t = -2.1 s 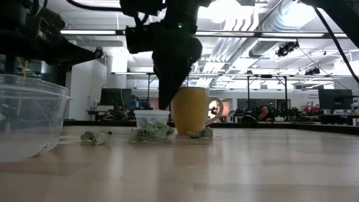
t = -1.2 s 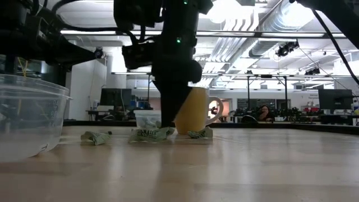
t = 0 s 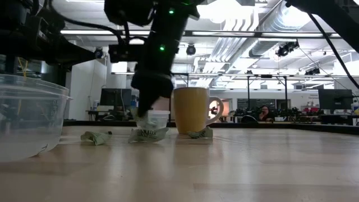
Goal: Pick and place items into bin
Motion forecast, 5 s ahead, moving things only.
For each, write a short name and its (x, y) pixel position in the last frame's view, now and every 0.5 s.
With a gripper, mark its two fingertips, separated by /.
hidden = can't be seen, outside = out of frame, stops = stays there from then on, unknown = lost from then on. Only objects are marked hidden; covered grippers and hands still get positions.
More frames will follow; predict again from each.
small crumpled green wrapper: (140, 117) (142, 104) (149, 123) stops
crumpled green wrapper: (200, 134) (200, 134) (200, 134) (200, 134) (200, 134) (200, 134) (200, 134) (200, 134) (194, 131) (168, 107) (147, 94)
robot's right gripper: (142, 114)/(142, 113) (145, 98)/(145, 98) (144, 99)/(146, 97) (159, 80)/(155, 84) (205, 131)/(200, 128) (205, 135)/(200, 130) (208, 135)/(203, 130) (203, 137)/(198, 131) (205, 139)/(202, 136) (161, 94)/(161, 94) (148, 91)/(148, 90)

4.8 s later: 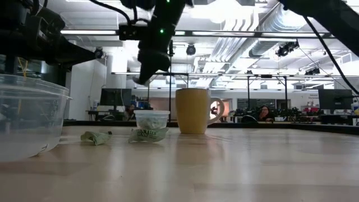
crumpled green wrapper: (144, 80) (151, 114) (153, 121) stops
robot's left gripper: (95, 54)/(94, 52) (95, 54)/(94, 52) (95, 53)/(94, 51) (94, 53)/(92, 50) (93, 53)/(91, 50) (95, 29)/(93, 25) (97, 5)/outside (142, 12)/outside (161, 52)/(153, 37) (162, 101)/(158, 92) (154, 131)/(151, 126)
robot's right gripper: (142, 83)/(142, 82) (150, 94)/(152, 93) (137, 56)/(139, 57) (198, 38)/(199, 39) (261, 38)/(261, 40) (269, 46)/(268, 48) (269, 52)/(268, 53) (269, 58)/(269, 59) (269, 62)/(269, 62) (270, 67)/(270, 67) (271, 70)/(270, 70)

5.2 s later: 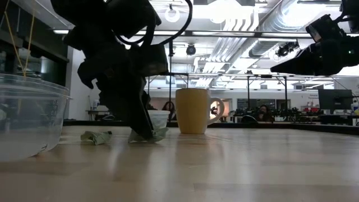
green wrapper with black lettering: (148, 135) (146, 126) (93, 59) (53, 74) (28, 131) stops
crumpled green wrapper: (96, 137) (96, 137) (96, 137) (96, 137) (96, 137) (96, 137) (97, 137) (101, 137) (104, 137) (79, 100) (53, 62)
robot's left gripper: (154, 134)/(151, 132) (155, 121)/(154, 121) (128, 29)/(126, 26) (52, 46)/(48, 41) (88, 66)/(69, 44) (116, 102)/(104, 97) (112, 113)/(99, 109) (110, 133)/(99, 131) (106, 136)/(102, 135) (106, 119)/(104, 118) (96, 56)/(93, 54)

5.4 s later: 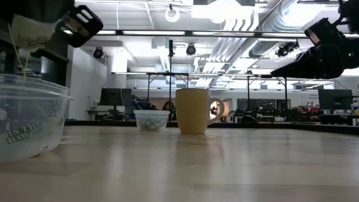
green wrapper with black lettering: (27, 132) (27, 132) (27, 132) (25, 132) (21, 132) (18, 132) stops
crumpled green wrapper: (33, 32) (77, 88) (121, 144) (121, 144) (115, 143) (88, 137) (51, 128) (13, 119) (6, 117) stops
large clear plastic tub: (28, 117) (28, 117) (28, 117) (26, 117) (22, 117) (19, 117) stops
robot's left gripper: (54, 28)/(46, 24) (73, 48)/(47, 28) (134, 74)/(125, 58) (137, 130)/(126, 118) (140, 137)/(131, 134) (144, 78)/(140, 76) (77, 38)/(71, 35) (55, 54)/(28, 39) (113, 62)/(113, 62) (122, 39)/(120, 36) (88, 45)/(86, 44)

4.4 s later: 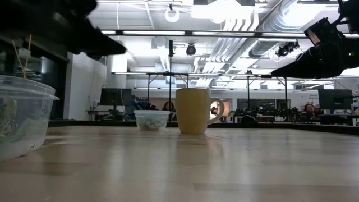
robot's left gripper: (129, 45)/(127, 42) (92, 44)/(91, 43) (80, 39)/(78, 38) (80, 36)/(79, 35) (77, 32)/(75, 31) (76, 32)/(74, 31) (83, 36)/(70, 28) stops
robot's right gripper: (271, 74)/(271, 74) (272, 68)/(272, 68) (279, 49)/(278, 51) (285, 45)/(282, 47) (288, 43)/(284, 45) (284, 44)/(281, 46) stops

